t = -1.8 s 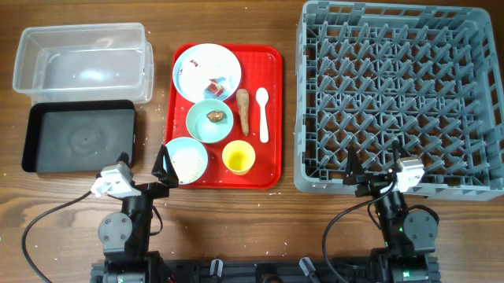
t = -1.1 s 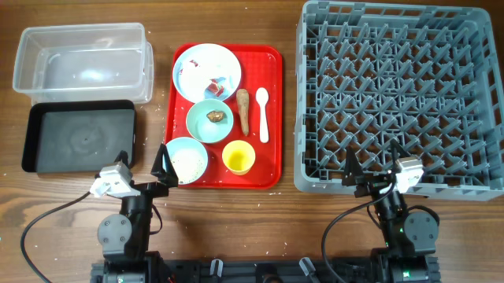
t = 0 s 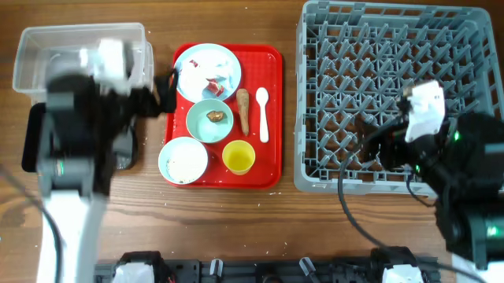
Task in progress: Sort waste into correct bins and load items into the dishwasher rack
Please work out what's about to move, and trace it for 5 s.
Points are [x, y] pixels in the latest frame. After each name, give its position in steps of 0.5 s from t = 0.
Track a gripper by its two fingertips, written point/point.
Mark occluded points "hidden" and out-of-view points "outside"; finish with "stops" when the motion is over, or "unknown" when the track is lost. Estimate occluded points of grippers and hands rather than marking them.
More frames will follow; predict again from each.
crumpled white napkin: [202, 74] [197, 79] [192, 84] [191, 82] [137, 61] [104, 64] [109, 69] stops
red wrapper: [215, 86] [211, 86] [207, 86] [202, 80] [148, 54] [116, 68] hidden hidden [93, 56] stops
green bowl: [209, 121] [209, 121] [209, 121] [209, 121] [209, 121] [209, 121] [209, 121] [209, 121] [209, 121] [207, 121] [199, 121]
robot's left gripper: [133, 67]/[177, 71] [184, 53]/[220, 56] [184, 79]/[214, 74] [198, 74]/[198, 74] [143, 14]/[143, 14] [84, 45]/[102, 33] [99, 44]/[137, 24] [190, 85]/[223, 84] [226, 115]/[239, 116] [232, 123]/[233, 123] [233, 119]/[233, 119]
robot's right gripper: [355, 118]/[403, 102] [340, 117]/[380, 106] [335, 117]/[373, 110] [331, 118]/[367, 113] [331, 118]/[367, 113] [331, 116]/[367, 112] [331, 115]/[367, 110] [331, 120]/[367, 115] [331, 119]/[367, 114] [332, 115]/[368, 110] [332, 108]/[368, 104]

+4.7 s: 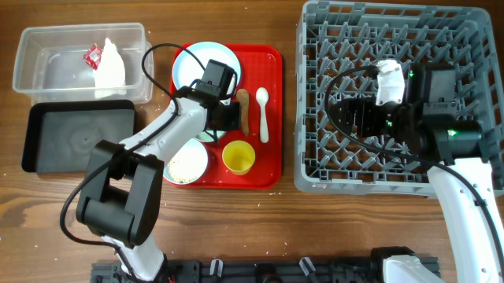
green bowl: [206, 121] [194, 121] [111, 118] [104, 112] [173, 102] [202, 119] [204, 121] [206, 119] [201, 122] stops
light blue bowl: [184, 160] [184, 160] [184, 160] [184, 160] [184, 160] [184, 160] [184, 160] [182, 160] [160, 152] [126, 126] [104, 109]
white rice: [185, 165] [185, 165] [185, 165] [185, 165] [185, 165] [185, 165] [185, 165] [184, 167] [161, 158] [123, 131] [103, 130]
robot's left gripper: [231, 120]/[231, 120] [213, 112]/[213, 112] [112, 99]/[112, 99] [89, 99]/[88, 99] [183, 86]/[183, 86] [216, 121]/[227, 123] [185, 128]/[221, 129] [194, 160]/[206, 158] [196, 159]/[196, 159] [162, 115]/[162, 115] [96, 95]/[96, 95]
robot's right gripper: [332, 110]/[368, 105] [332, 108]/[368, 103] [332, 114]/[368, 110] [334, 116]/[371, 112] [334, 116]/[371, 112] [334, 115]/[371, 112] [335, 117]/[373, 114] [336, 118]/[374, 115] [336, 116]/[374, 113] [336, 112]/[375, 108] [337, 108]/[375, 104]

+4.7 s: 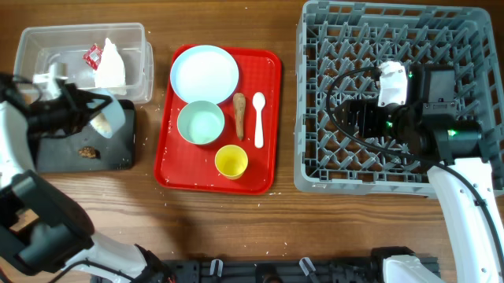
light blue bowl: [106, 114] [102, 105] [101, 102] [102, 105] [119, 120] [151, 144] [170, 157] [177, 163] stops
white rice: [101, 123] [104, 136] [104, 140] stops
yellow cup: [231, 161] [231, 161] [231, 161] [231, 161] [231, 161] [231, 161] [231, 161] [231, 161] [232, 158] [247, 147] [253, 130]
robot's left gripper: [115, 99]/[115, 99] [93, 91]/[93, 91] [86, 87]/[86, 87] [87, 90]/[87, 90] [97, 99]/[97, 99] [182, 136]/[182, 136] [196, 161]/[206, 159] [198, 145]/[222, 143] [215, 152]/[221, 153] [242, 148]/[243, 148] [240, 133]/[240, 133]
robot's right gripper: [336, 111]/[375, 108] [336, 108]/[375, 105] [336, 109]/[375, 106] [336, 111]/[375, 108] [336, 110]/[375, 108] [336, 111]/[374, 110] [336, 113]/[374, 112] [336, 114]/[374, 112] [336, 114]/[374, 114] [325, 114]/[359, 115] [300, 125]/[312, 106]

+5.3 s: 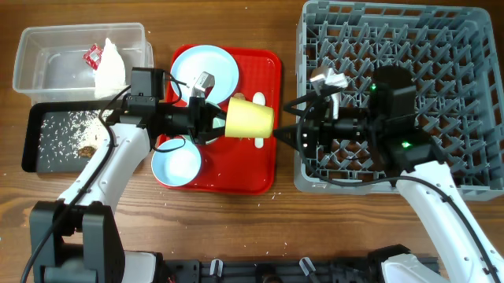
yellow cup: [250, 119] [248, 115] [258, 108] [280, 98] [332, 128] [325, 158] [323, 164] stops
carrot: [239, 116] [239, 116] [239, 116] [239, 116] [239, 116] [239, 116] [239, 116] hidden [239, 116] [242, 116] [213, 98]
robot's left gripper: [241, 124]/[241, 124] [240, 122]/[240, 122] [239, 123]/[239, 120] [240, 125]/[239, 116] [215, 127]/[224, 120] [202, 124]/[213, 120] [206, 116]/[227, 116] [228, 86]/[257, 92] [231, 99]/[257, 101] [239, 108]/[251, 109] [238, 89]/[241, 89]
robot's right gripper: [274, 132]/[284, 107] [253, 126]/[262, 101] [253, 124]/[258, 106] [288, 102]/[297, 93] [338, 126]/[361, 129] [323, 150]/[347, 152] [313, 130]/[349, 134] [316, 111]/[355, 113] stops

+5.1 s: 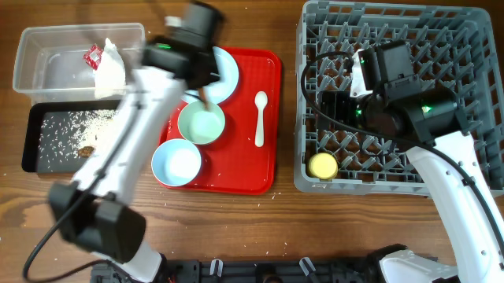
carrot: [202, 92] [115, 120] [109, 130] stops
robot's left gripper: [202, 75]/[206, 74] [96, 126]/[97, 122] [98, 140]/[103, 125] [148, 102]/[176, 88] [214, 91]/[250, 90] [221, 93]/[257, 93] [216, 91]/[251, 91] [126, 74]/[165, 58] [91, 83]/[127, 59] stops
robot's right gripper: [316, 111]/[356, 111] [315, 109]/[355, 110] [315, 108]/[355, 109] [312, 104]/[352, 104] [311, 103]/[350, 104] [311, 101]/[350, 102] [305, 89]/[343, 91] [253, 89]/[276, 91] [252, 98]/[272, 97] [257, 104]/[270, 103] [254, 98]/[265, 97]

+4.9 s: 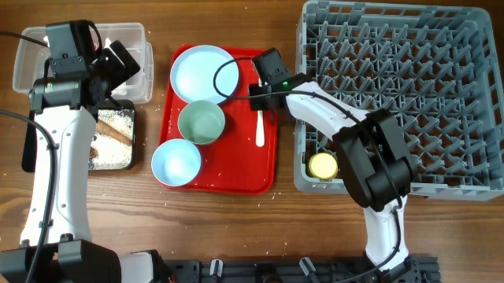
green bowl: [201, 123] [201, 123] [201, 123] [201, 123] [201, 123] [201, 123] [201, 123] [201, 123] [202, 123] [239, 91] [298, 37]
white plastic spoon: [260, 119] [261, 122] [271, 127] [311, 127] [341, 132] [357, 147] [365, 153] hidden [366, 153] stops
robot's right gripper: [252, 99]/[267, 97] [256, 102]/[265, 101] [261, 108]/[262, 108] [274, 83]/[275, 83] [377, 125]/[378, 127] [404, 133]/[406, 151] [378, 84]/[405, 108] [223, 81]/[248, 86] [215, 115]/[228, 116] [229, 129]/[229, 129] [329, 48]/[330, 48]

